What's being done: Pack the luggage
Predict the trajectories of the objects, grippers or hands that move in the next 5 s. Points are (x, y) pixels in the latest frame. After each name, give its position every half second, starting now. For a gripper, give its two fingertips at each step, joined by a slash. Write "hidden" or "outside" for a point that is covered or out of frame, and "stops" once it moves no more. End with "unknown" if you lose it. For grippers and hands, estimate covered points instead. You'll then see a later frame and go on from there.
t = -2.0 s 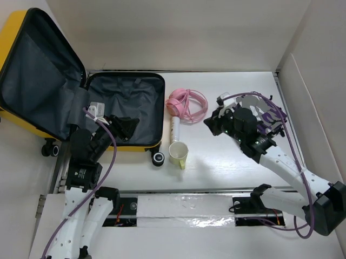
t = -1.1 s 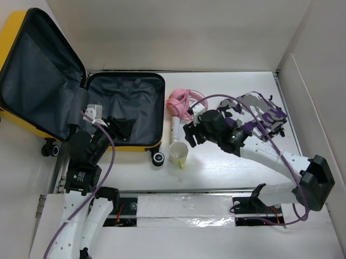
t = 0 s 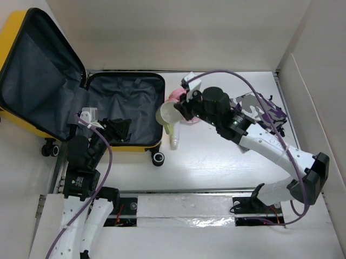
pale yellow-green mug: (169, 115) (142, 106) (143, 121) stops
white bottle: (175, 133) (175, 133) (175, 133) (175, 133) (175, 131) (176, 131) (184, 134) (183, 144) (183, 145) (183, 147) (180, 138)
robot's right gripper: (174, 105)/(174, 104) (146, 96)/(147, 96) (146, 112)/(148, 108) (160, 100)/(161, 99) (170, 129)/(182, 123) (171, 130)/(180, 127) (179, 134)/(186, 131) (168, 114)/(171, 112) (174, 142)/(186, 132) (173, 159)/(180, 150) (180, 146)/(186, 140)

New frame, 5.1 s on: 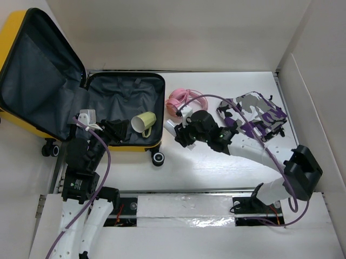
white bottle: (180, 135) (135, 111) (127, 123) (123, 130) stops
pink headphones: (186, 105) (186, 105) (186, 105) (186, 105) (185, 103) (180, 96) (163, 92) (118, 107) (107, 117) stops
purple camouflage garment: (252, 120) (252, 120) (252, 120) (252, 120) (252, 120) (252, 120) (252, 120) (252, 120) (252, 120) (250, 119) (242, 114)
robot's right gripper: (175, 139)/(181, 133) (130, 114)/(136, 111) (135, 108)/(136, 107) (193, 103)/(205, 103) (197, 107)/(210, 108) (210, 109)/(210, 109) (182, 82)/(183, 82) (120, 86)/(134, 83) (208, 87)/(208, 87) (266, 118)/(273, 129) (259, 119)/(260, 119)

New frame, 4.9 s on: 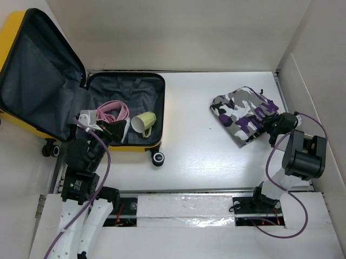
purple camouflage garment: (244, 115) (231, 110) (231, 110) (231, 110) (231, 110) (226, 116) (221, 123) (221, 124) (221, 124) (218, 123) (187, 112)
robot's left gripper: (125, 119)/(125, 119) (125, 119)/(125, 119) (124, 118)/(124, 118) (124, 118)/(124, 118) (122, 119)/(127, 118) (125, 118)/(133, 119) (152, 112)/(158, 112) (184, 119)/(194, 120) (188, 126)/(202, 125) (194, 123)/(206, 121) (203, 119)/(203, 119)
robot's right gripper: (263, 119)/(263, 121) (243, 119)/(243, 120) (252, 112)/(260, 121) (243, 85)/(256, 91) (231, 92)/(245, 95) (228, 99)/(243, 100) (223, 102)/(237, 103) (241, 100)/(245, 100) (234, 105)/(241, 105) (231, 106)/(238, 105) (231, 108)/(238, 106)

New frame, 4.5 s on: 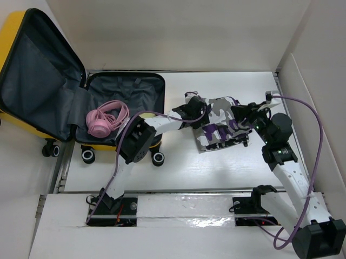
yellow Pikachu suitcase: (79, 94) (79, 94) (78, 95) (78, 95) (78, 95) (78, 95) (78, 95) (84, 96) (99, 100) (115, 105) (121, 106)
purple camouflage garment: (221, 124) (189, 113) (157, 102) (128, 103) (124, 105) (124, 105) (124, 105) (124, 105) hidden hidden hidden
robot's left gripper: (194, 123)/(206, 121) (203, 119)/(203, 119) (181, 88)/(182, 88) (106, 102)/(106, 102) (88, 107)/(95, 99) (43, 127)/(46, 122) (34, 129)/(38, 122) (38, 120)/(38, 120) (104, 109)/(105, 109) (143, 121)/(154, 126) (146, 91)/(147, 91)
robot's right gripper: (231, 106)/(238, 105) (231, 108)/(237, 106) (233, 108)/(239, 107) (232, 108)/(239, 107) (234, 108)/(234, 108) (229, 110)/(229, 110) (222, 112)/(223, 112) (222, 111)/(222, 111) (220, 113)/(220, 113) (219, 113)/(220, 112) (218, 114)/(218, 114)

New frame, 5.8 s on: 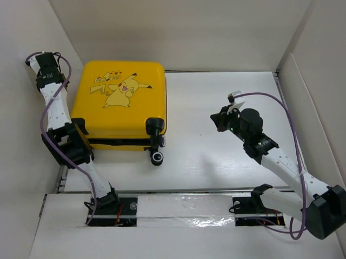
yellow Pikachu suitcase: (120, 107) (134, 109) (149, 111) (162, 112) (162, 112) (162, 113) (162, 113) (160, 110) (164, 108) (169, 107) (171, 107)
robot's left gripper: (59, 89)/(59, 89) (73, 104)/(73, 104) (101, 116)/(101, 116) (114, 122)/(114, 122) (115, 127)/(115, 127) (110, 143)/(117, 133) (109, 130)/(109, 130) (111, 134)/(111, 134) (127, 133)/(127, 133) (140, 148)/(144, 146) (125, 89)/(130, 84)
robot's right gripper: (211, 115)/(211, 115) (213, 115)/(213, 115) (228, 109)/(235, 109) (222, 99)/(239, 99) (190, 98)/(202, 96) (195, 113)/(207, 108) (223, 109)/(223, 109) (199, 111)/(199, 111) (195, 93)/(195, 93) (212, 84)/(225, 83) (227, 84)/(227, 84)

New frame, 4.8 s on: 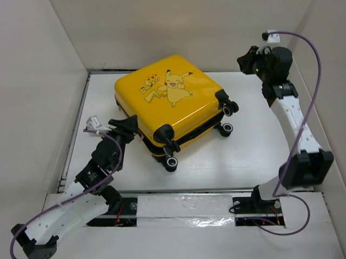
yellow Pikachu suitcase: (171, 107) (171, 107) (171, 107) (172, 107) (173, 108) (173, 109) (168, 113) (177, 107) (178, 104) stops
robot's left gripper: (130, 120)/(135, 116) (110, 58)/(114, 53) (120, 73)/(125, 68) (135, 84)/(139, 81) (123, 109)/(126, 105) (129, 136)/(133, 132) (140, 156)/(145, 154) (141, 142)/(147, 140) (116, 112)/(127, 102) (118, 77)/(127, 67) (128, 97)/(134, 88)
robot's right gripper: (237, 59)/(239, 59) (217, 126)/(217, 126) (214, 127)/(214, 127) (213, 126)/(213, 126) (216, 115)/(216, 115) (203, 79)/(203, 79) (187, 73)/(192, 71) (195, 60)/(200, 59) (232, 107)/(245, 109) (236, 111)/(248, 116) (229, 104)/(231, 104)

